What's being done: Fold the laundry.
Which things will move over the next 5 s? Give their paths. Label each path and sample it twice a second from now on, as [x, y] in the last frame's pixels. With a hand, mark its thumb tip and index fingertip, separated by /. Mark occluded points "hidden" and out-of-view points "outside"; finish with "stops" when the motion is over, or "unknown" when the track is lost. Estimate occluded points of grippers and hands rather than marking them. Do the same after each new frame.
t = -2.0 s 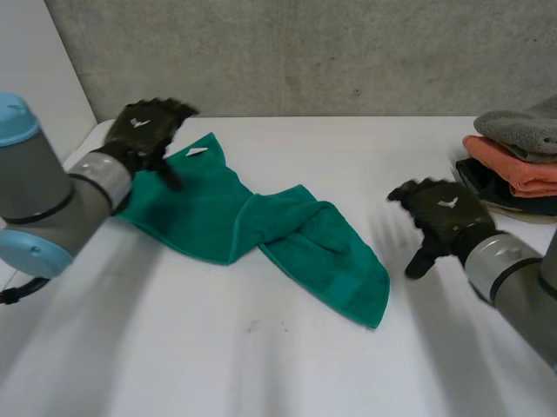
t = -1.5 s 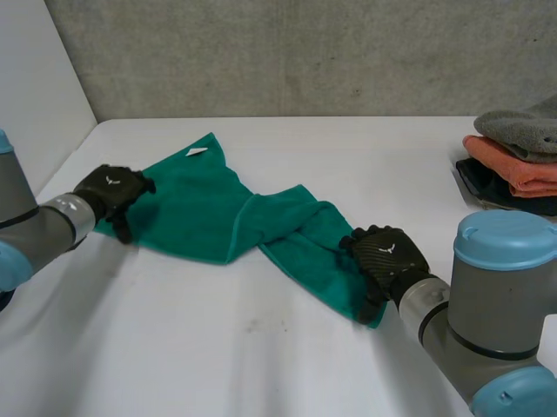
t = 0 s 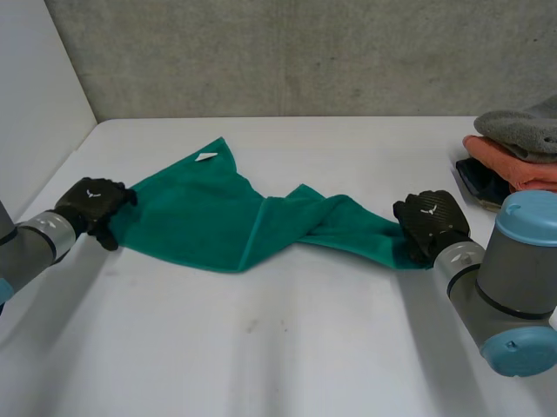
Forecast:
green towel: [249, 217] [252, 218] [260, 219] [260, 218] [264, 224] [277, 264] [290, 262] [300, 246] [307, 208] [312, 185] [315, 217]
left robot hand: [113, 248]/[135, 202] [129, 238]/[140, 215] [134, 237]/[144, 214] [129, 236]/[140, 212] [115, 204]/[124, 187] [117, 219]/[124, 199] [139, 167]/[145, 145] [155, 141]/[162, 118] [164, 152]/[169, 131] [171, 167]/[176, 147] [171, 197]/[176, 177]
right robot hand: [417, 258]/[401, 228] [421, 259]/[407, 230] [433, 252]/[421, 226] [434, 252]/[422, 225] [449, 246]/[434, 223] [470, 245]/[446, 223] [439, 248]/[394, 199] [411, 243]/[361, 184] [389, 226]/[357, 181] [375, 215]/[356, 179] [394, 228]/[368, 183]

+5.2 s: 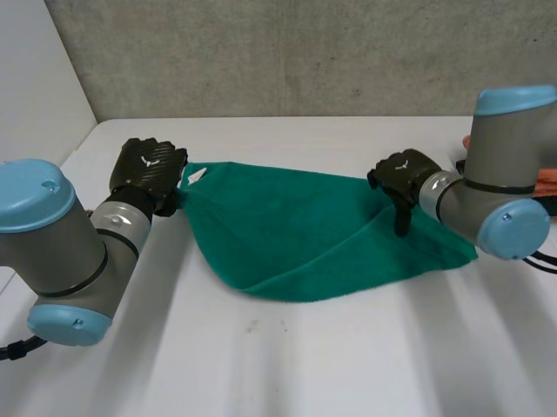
green towel: [317, 230] [321, 222] [300, 272] [304, 265] [308, 242] [317, 244] [345, 249] [334, 252] [295, 253] [294, 255] [284, 258]
left robot hand: [171, 209]/[177, 189] [157, 202]/[162, 181] [111, 309]/[124, 282] [132, 274]/[145, 248] [160, 217]/[171, 172] [159, 230]/[174, 156] [150, 241]/[164, 165] [145, 246]/[158, 168] [185, 249]/[201, 171] [246, 260]/[265, 184] [246, 267]/[260, 191]
right robot hand: [401, 233]/[372, 184] [418, 201]/[401, 176] [501, 311]/[473, 285] [495, 275]/[463, 245] [465, 214]/[448, 174] [482, 220]/[465, 161] [507, 221]/[490, 182] [405, 248]/[381, 222] [287, 288]/[260, 258] [365, 284]/[346, 244] [338, 273]/[318, 220]

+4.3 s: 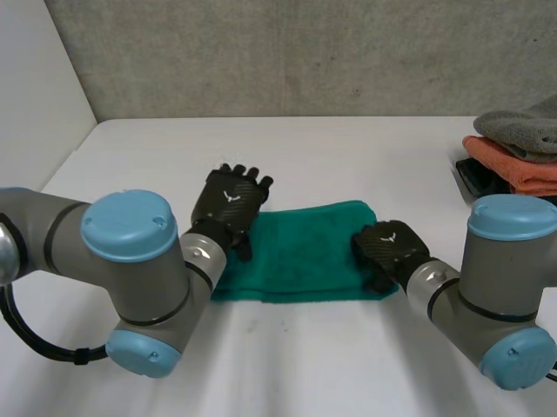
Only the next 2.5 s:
green towel: [298, 254] [288, 257] [279, 259] [274, 262] [272, 260] [264, 251]
left robot hand: [245, 258]/[267, 182] [246, 264]/[262, 188] [246, 270]/[256, 195] [234, 295]/[244, 224] [269, 257]/[316, 161] [281, 239]/[343, 135]
right robot hand: [376, 288]/[358, 254] [349, 278]/[329, 229] [322, 267]/[300, 205] [308, 278]/[285, 216] [303, 306]/[271, 243] [292, 293]/[262, 243]

